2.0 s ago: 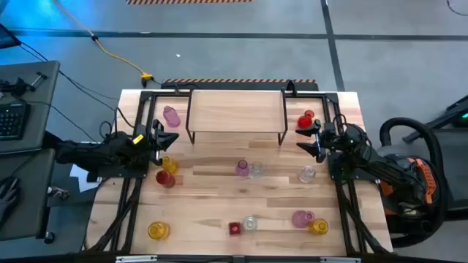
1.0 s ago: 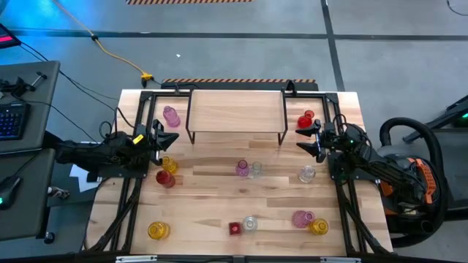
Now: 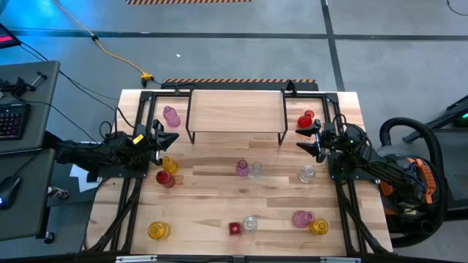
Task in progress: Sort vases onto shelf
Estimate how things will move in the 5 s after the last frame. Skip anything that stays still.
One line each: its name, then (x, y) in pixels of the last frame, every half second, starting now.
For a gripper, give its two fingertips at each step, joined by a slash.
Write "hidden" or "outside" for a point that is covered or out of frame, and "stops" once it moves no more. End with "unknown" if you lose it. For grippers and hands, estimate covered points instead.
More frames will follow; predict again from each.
robot's left gripper: (179, 135)/(179, 135) (179, 135)/(179, 135) (180, 135)/(180, 135) (180, 135)/(180, 135) (177, 135)/(177, 135) (182, 127)/(182, 127) (201, 125)/(201, 125) (220, 137)/(220, 137) (230, 141)/(230, 144) (234, 153)/(233, 160) (237, 162)/(234, 169)

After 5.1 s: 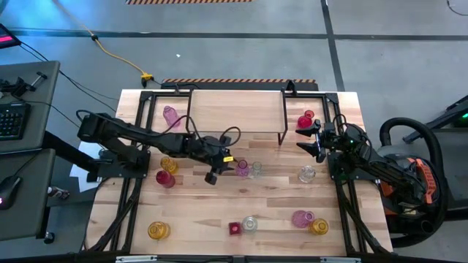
robot's left gripper: (237, 162)/(235, 169) (237, 160)/(235, 166) (222, 148)/(221, 155) (189, 162)/(188, 168) (160, 167)/(160, 173) (160, 169)/(160, 175) (159, 175)/(160, 181) (161, 172)/(161, 179) (159, 173)/(160, 179) (157, 173)/(158, 180) (160, 176)/(160, 182)

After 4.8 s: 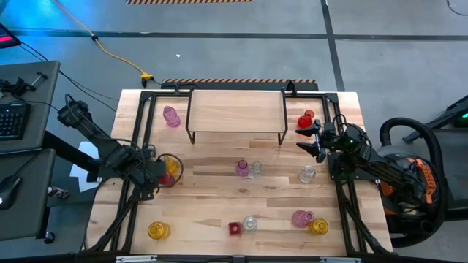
red bottle vase: (165, 179) (165, 179) (165, 179) (165, 180) (167, 187) (170, 187) (182, 168) (192, 149) (199, 137) (204, 123) (202, 106)
robot's left gripper: (159, 176)/(158, 182) (162, 174)/(162, 180) (163, 176)/(163, 182) (163, 179)/(163, 180) (162, 182)/(162, 183) (164, 181)/(164, 181) (176, 165)/(176, 165) (183, 143)/(183, 143) (191, 136)/(192, 136) (196, 119)/(196, 119) (194, 102)/(195, 102)

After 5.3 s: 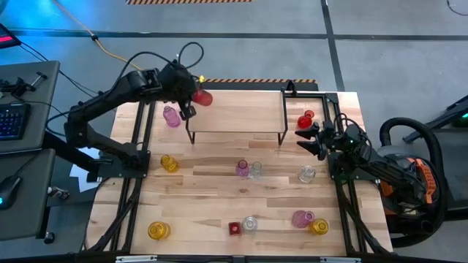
robot's left gripper: (193, 94)/(194, 94) (192, 89)/(192, 89) (193, 91)/(194, 92) (193, 92)/(193, 93) (193, 92)/(194, 94) (194, 92)/(194, 94) (193, 91)/(195, 94) (195, 89)/(197, 92) (197, 86)/(198, 90) (199, 85)/(200, 88) (199, 74)/(201, 78)
robot's right gripper: (296, 141)/(294, 133) (298, 138)/(295, 132) (298, 128)/(297, 124) stops

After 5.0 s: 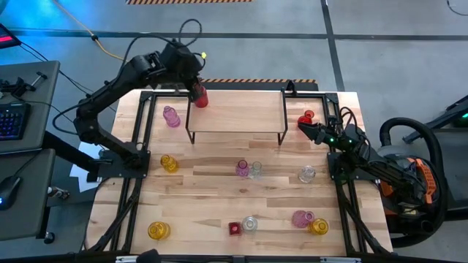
robot's left gripper: (199, 74)/(201, 78) (195, 82)/(197, 85) (213, 107)/(215, 111) (235, 135)/(235, 139) (243, 157)/(242, 162) (245, 161)/(244, 167) (243, 163)/(243, 169) stops

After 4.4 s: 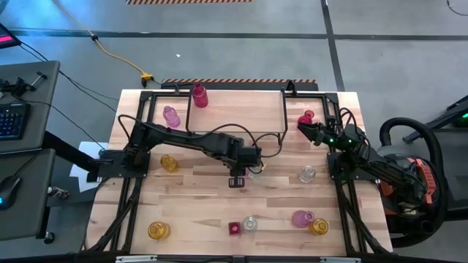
small purple vase: (242, 168) (243, 169) (244, 169) (244, 169) (245, 170) (240, 172) (231, 161) (230, 139) (229, 117) (226, 102) (226, 98)
robot's left gripper: (242, 165)/(242, 170) (242, 165)/(242, 170) (243, 165)/(243, 170) (243, 168)/(243, 173) (243, 170)/(243, 170) (237, 164)/(237, 165) (229, 153)/(229, 153) (230, 140)/(230, 140) (227, 113)/(227, 113) (221, 98)/(221, 98) (220, 95)/(220, 95)

